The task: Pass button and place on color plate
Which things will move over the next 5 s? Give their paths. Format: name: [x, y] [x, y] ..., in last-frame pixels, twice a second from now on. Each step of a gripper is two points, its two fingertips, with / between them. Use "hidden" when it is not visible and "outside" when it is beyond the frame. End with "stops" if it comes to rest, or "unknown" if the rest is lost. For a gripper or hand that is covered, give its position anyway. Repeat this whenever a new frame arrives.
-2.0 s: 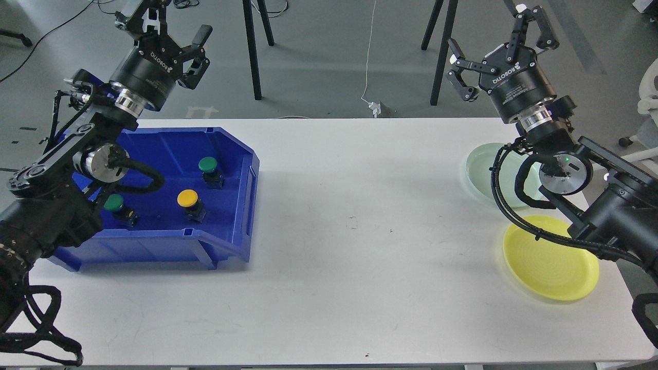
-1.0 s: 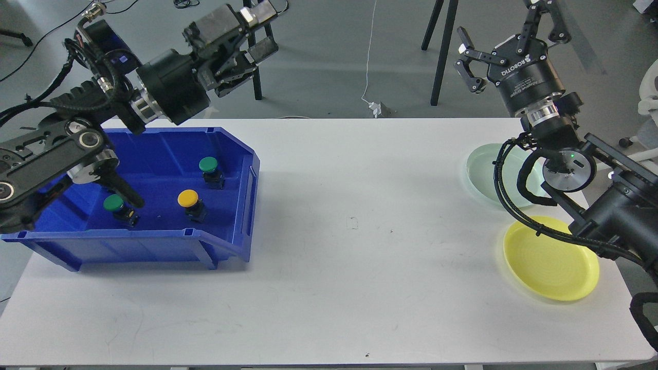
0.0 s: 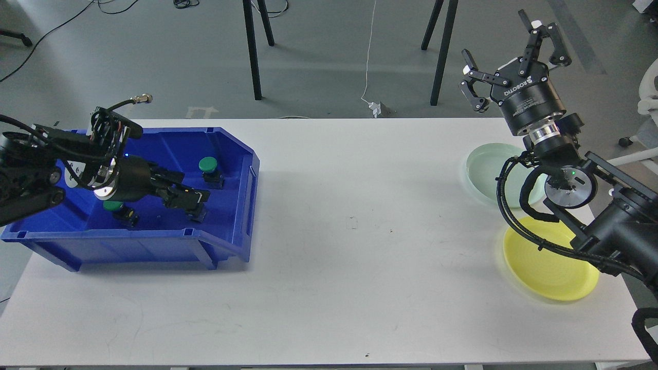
yellow push button: [191, 205] [192, 205] [193, 205] [194, 205] [203, 155] [291, 103] [417, 130] [421, 132] [417, 130] [429, 128] [453, 126]
robot's left gripper: [203, 195]/[178, 180] [202, 201]/[176, 187] [200, 205]/[177, 193] [195, 204]/[185, 199] [193, 167]/[185, 164] [289, 89]/[284, 94] [404, 128]/[400, 136] [405, 129]/[401, 137] [402, 126]/[398, 134] [402, 124]/[397, 136] [400, 120]/[390, 143]
robot's right gripper: [520, 14]/[468, 49] [520, 14]/[468, 49] [524, 19]/[472, 53] [525, 23]/[473, 56] [540, 12]/[484, 45] [589, 6]/[524, 34] [493, 59]/[451, 99] [451, 112]/[415, 150] [431, 120]/[416, 136] [421, 120]/[420, 122] [425, 118]/[425, 118]

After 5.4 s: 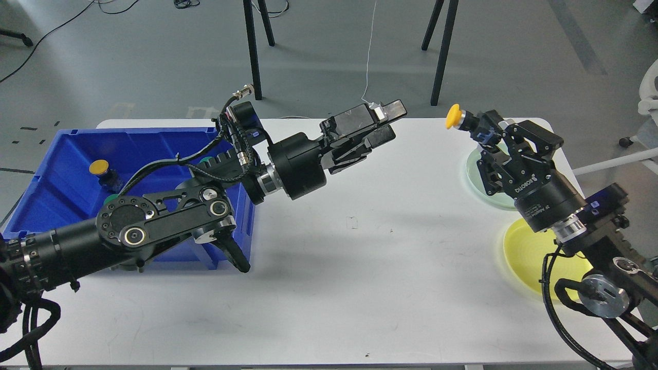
yellow push button: [474, 124] [535, 206] [555, 244] [564, 250] [561, 256] stops
robot's left gripper: [399, 114]/[390, 139] [398, 115]/[389, 139] [398, 115]/[390, 139] [398, 115]/[390, 139] [399, 116]/[390, 140] [318, 51]/[316, 80] [183, 155]/[159, 153] [122, 186]/[91, 180] [122, 199]/[90, 192] [124, 204]/[99, 199] [123, 205]/[113, 203]
robot's right gripper: [483, 120]/[483, 120] [551, 214]/[551, 214] [562, 239]/[557, 247] [579, 238]/[563, 258] [580, 223]/[550, 253] [571, 117]/[526, 150] [593, 71]/[534, 102] [594, 80]/[536, 110] [596, 81]/[538, 111] [596, 85]/[538, 114] [597, 87]/[539, 117]

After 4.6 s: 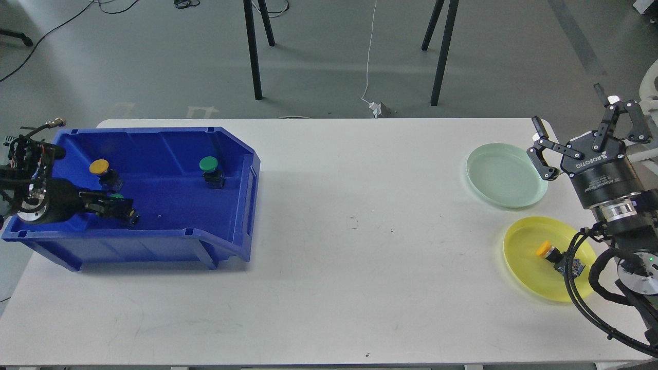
green push button: [122, 210] [124, 210] [140, 156] [260, 142] [379, 152] [378, 147] [368, 140] [368, 140] [367, 140] [368, 140] [389, 124]
robot's left gripper: [124, 204]/[103, 200] [121, 206]/[114, 204] [124, 154]/[118, 153] [311, 121]/[307, 123] [363, 142]/[360, 147] [365, 138]/[361, 144] [355, 126]/[353, 133] [355, 126]/[353, 133] [355, 126]/[353, 134] [353, 121]/[347, 143] [343, 112]/[339, 138]
robot's right gripper: [596, 85]/[539, 115] [597, 87]/[539, 117] [605, 81]/[545, 111] [556, 65]/[505, 102] [412, 123]/[396, 155] [387, 137]/[372, 165] [384, 137]/[367, 164] [387, 128]/[367, 157] [374, 132]/[366, 144] [374, 135]/[372, 138] [409, 119]/[408, 120]

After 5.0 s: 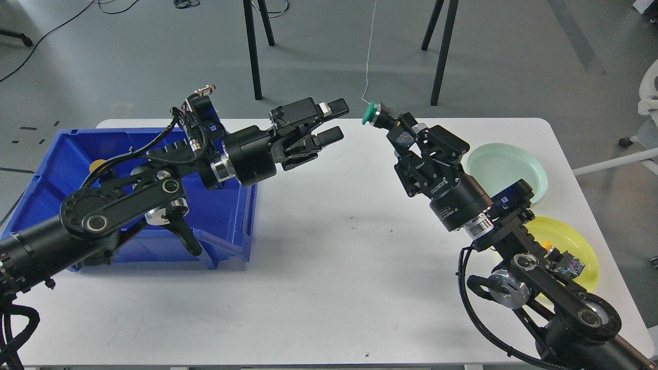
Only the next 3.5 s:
green push button: [390, 123] [525, 142] [535, 153] [526, 157] [517, 158] [501, 162] [502, 169] [504, 173]
robot's right gripper: [415, 117]/[414, 118] [534, 145]/[534, 145] [539, 151]/[539, 152] [533, 153]/[528, 162] [527, 153]/[521, 165] [508, 157]/[501, 171] [515, 157]/[504, 176] [502, 140]/[488, 161]

